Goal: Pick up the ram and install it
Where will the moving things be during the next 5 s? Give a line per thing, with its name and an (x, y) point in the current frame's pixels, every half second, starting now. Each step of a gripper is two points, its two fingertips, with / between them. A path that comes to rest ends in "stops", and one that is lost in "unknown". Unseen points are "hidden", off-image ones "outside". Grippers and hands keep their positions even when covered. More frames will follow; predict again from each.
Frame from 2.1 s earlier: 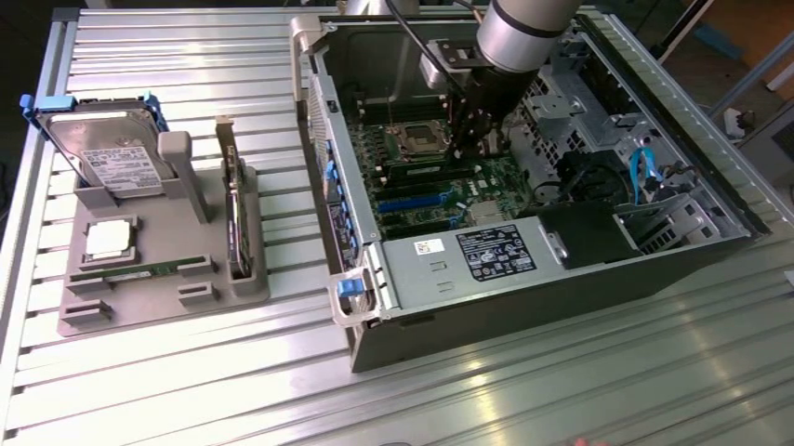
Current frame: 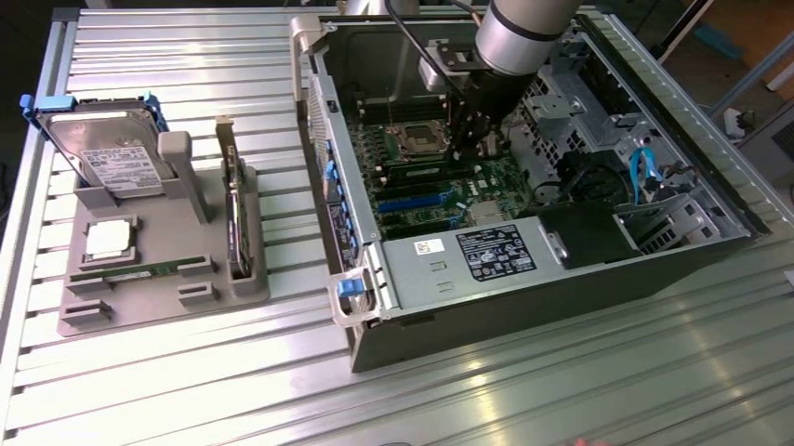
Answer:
gripper: (452, 156)/(453, 157) (452, 157)/(452, 158) (452, 158)/(452, 159) (452, 158)/(452, 159) (452, 158)/(452, 159) (452, 158)/(452, 159) (449, 151)/(455, 167) (449, 150)/(455, 167) (452, 143)/(458, 160) (457, 131)/(463, 148) (460, 123)/(467, 140)

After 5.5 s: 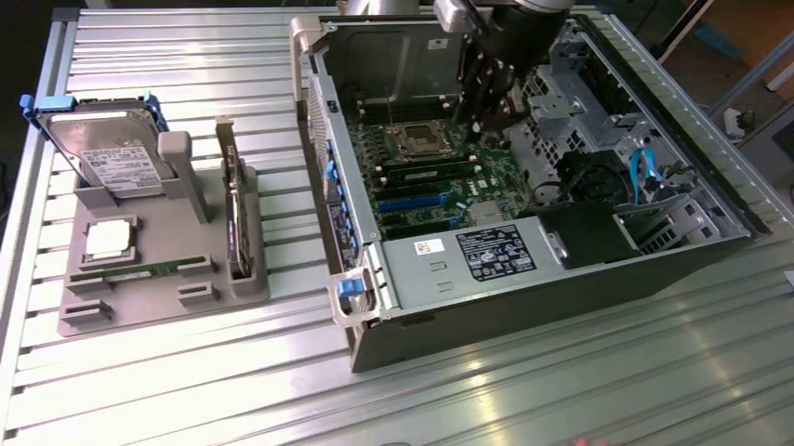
gripper: (463, 116)/(470, 134) (466, 110)/(474, 128) (468, 107)/(476, 124) (471, 104)/(478, 121) (472, 102)/(480, 120) (472, 102)/(480, 120) (472, 102)/(480, 120) (473, 107)/(478, 116) (476, 111)/(476, 111) stops

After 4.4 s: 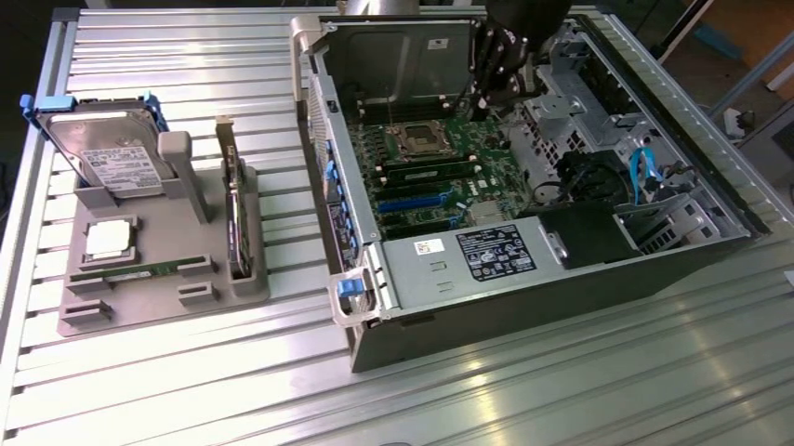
gripper: (476, 111)/(476, 111) (478, 111)/(478, 111) (479, 111)/(479, 111) (479, 111)/(479, 112) (479, 111)/(479, 112) (479, 112)/(479, 112) (486, 111)/(486, 111) (493, 110)/(493, 111) (500, 110)/(500, 110) stops

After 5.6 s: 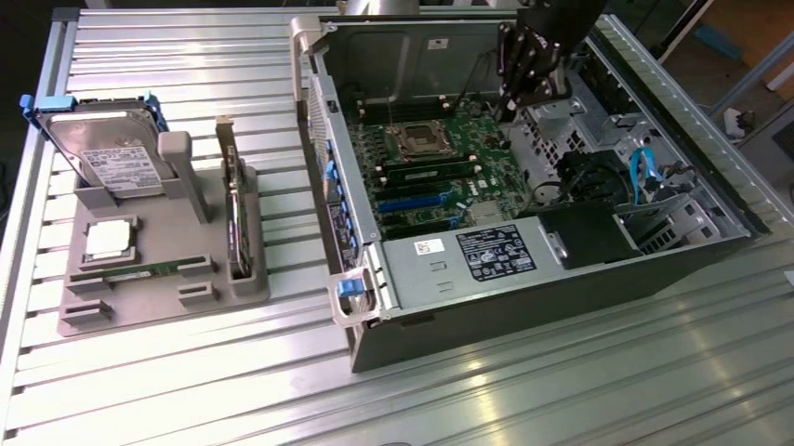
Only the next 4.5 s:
gripper: (505, 111)/(505, 112) (503, 114)/(503, 114) (501, 118)/(501, 119) (499, 123)/(499, 123) (495, 131)/(495, 131) (493, 135)/(493, 135) (491, 139)/(491, 139) (490, 142)/(490, 142) (488, 145)/(488, 146) (487, 149)/(487, 149)

